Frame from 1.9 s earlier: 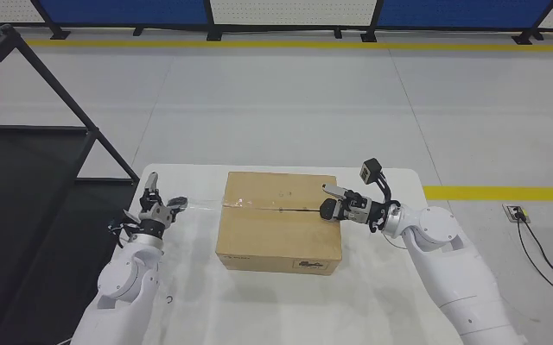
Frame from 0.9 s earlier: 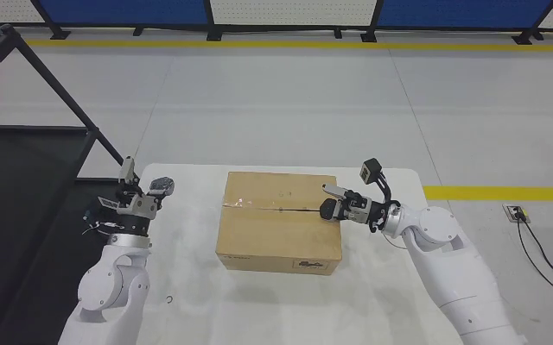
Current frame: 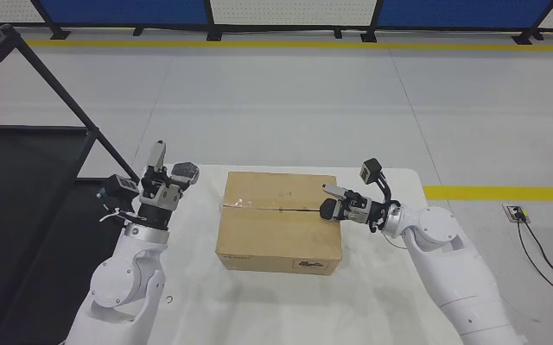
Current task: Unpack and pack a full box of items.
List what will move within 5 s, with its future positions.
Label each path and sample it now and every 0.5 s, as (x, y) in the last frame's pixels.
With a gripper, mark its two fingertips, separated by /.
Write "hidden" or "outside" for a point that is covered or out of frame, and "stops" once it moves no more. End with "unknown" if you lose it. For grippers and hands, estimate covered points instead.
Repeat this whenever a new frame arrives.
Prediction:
clear tape strip: (201, 186) (217, 183) (230, 186) (238, 188) (244, 191) (251, 193) (258, 195) (263, 197) (266, 198) (269, 198) (272, 198)
robot's left gripper: (190, 166)/(157, 142) (217, 165)/(196, 141) (234, 169)/(222, 145) (246, 172)/(240, 149) (253, 174)/(251, 151) (266, 177)/(271, 155) (280, 181)/(289, 160) (290, 183)/(304, 164) (296, 186)/(313, 168) (306, 188)/(327, 171) (313, 186)/(337, 169)
robot's right gripper: (325, 185)/(322, 209) (325, 185)/(322, 209) (325, 185)/(322, 209) (329, 184)/(325, 208) (335, 184)/(331, 209) (335, 185)/(331, 211) (335, 186)/(330, 211) (339, 186)/(333, 211) (342, 187)/(336, 212) stops

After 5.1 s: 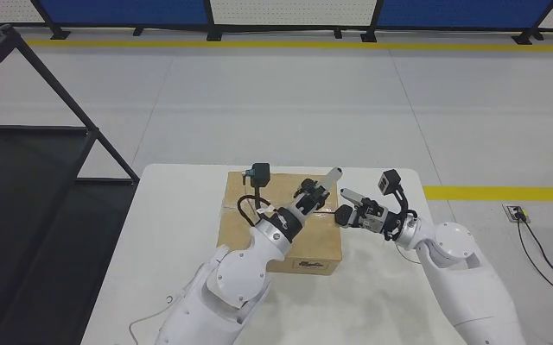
clear tape strip: (273, 198) (276, 197) (275, 198) (277, 208) stops
robot's left gripper: (314, 186)/(339, 169) (323, 184)/(351, 169) (317, 181)/(342, 171) (249, 195)/(263, 187) (195, 215)/(193, 199) (197, 210)/(195, 185) (200, 206)/(197, 179) (199, 204)/(196, 176) (199, 204)/(197, 176) (222, 207)/(231, 178) (233, 206)/(242, 175)
robot's right gripper: (343, 190)/(337, 215) (342, 189)/(336, 215) (343, 188)/(337, 213) (346, 187)/(339, 213) (345, 189)/(339, 214) (347, 191)/(341, 215) (344, 189)/(338, 213) (353, 182)/(343, 206) (337, 184)/(332, 209) (335, 187)/(331, 213) (335, 189)/(331, 214)

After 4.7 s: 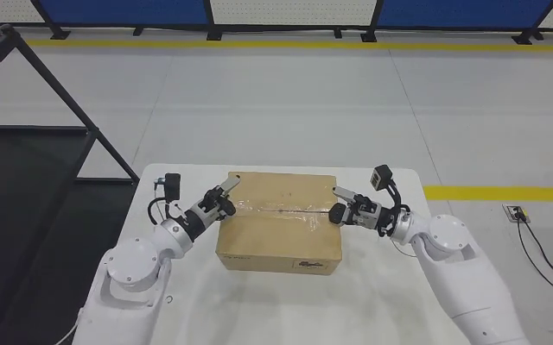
robot's left gripper: (228, 204)/(237, 175) (236, 206)/(241, 174) (244, 203)/(248, 169) (248, 202)/(253, 168) (258, 203)/(266, 171) (259, 205)/(270, 174) stops
robot's right gripper: (335, 188)/(331, 213) (335, 190)/(332, 214) (334, 190)/(331, 215) (334, 188)/(331, 213) (333, 188)/(331, 213) (334, 201)/(331, 214) (332, 219)/(332, 220) (333, 248)/(343, 209) (314, 240)/(342, 199) (316, 230)/(355, 192) (319, 232)/(358, 192)

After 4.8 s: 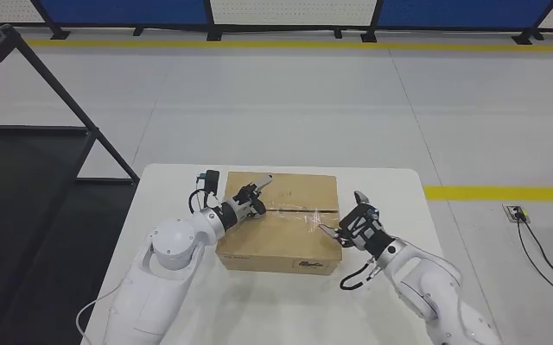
robot's right gripper: (317, 229)/(357, 192) (319, 240)/(355, 195) (316, 239)/(350, 197) (316, 234)/(349, 193) (318, 223)/(359, 186) (328, 213)/(376, 182) (323, 222)/(362, 186) (312, 223)/(349, 186) (303, 211)/(323, 189) (302, 198)/(316, 197) (299, 199)/(310, 208)

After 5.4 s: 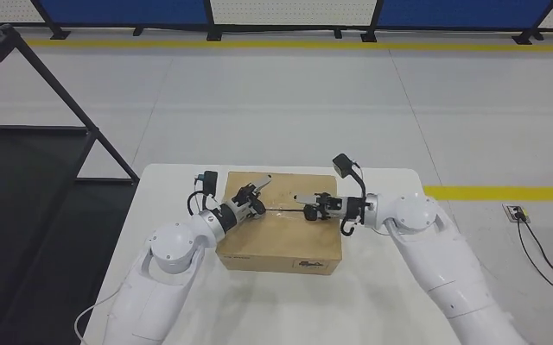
robot's left gripper: (259, 205)/(269, 174) (256, 203)/(266, 172) (249, 198)/(257, 168) (240, 197)/(245, 167) (232, 194)/(234, 163) (194, 197)/(180, 168) (192, 199)/(177, 170) (152, 199)/(119, 173) (156, 199)/(123, 172) (157, 196)/(125, 169) (161, 193)/(130, 166)
robot's right gripper: (296, 197)/(307, 210) (319, 190)/(323, 207) (332, 192)/(332, 210) (343, 196)/(341, 215) (348, 189)/(343, 209) (330, 180)/(331, 189) (303, 194)/(303, 194) (242, 207)/(242, 207) (223, 204)/(223, 204) (225, 204)/(225, 204) (234, 203)/(235, 204)

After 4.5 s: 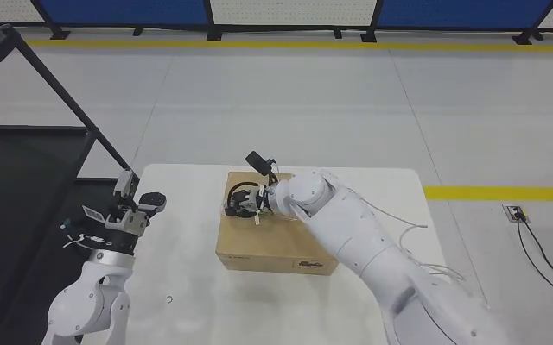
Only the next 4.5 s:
cardboard box: (279, 223) (279, 223) (279, 223) (279, 223) (279, 223) (282, 223) (286, 224) stops
clear tape strip: (279, 210) (279, 210) (279, 210) (279, 211) (279, 212) (281, 214) (285, 216) stops
robot's left gripper: (157, 196)/(125, 169) (161, 193)/(130, 166) (169, 191)/(140, 163) (173, 188)/(147, 159) stops
robot's right gripper: (225, 204)/(225, 204) (234, 203)/(235, 204) (242, 203)/(242, 203) (247, 204)/(247, 204) (258, 211)/(259, 211) (277, 209)/(277, 210) (290, 209)/(290, 209) (302, 205)/(302, 205) (315, 201)/(315, 201) (332, 202)/(332, 203)

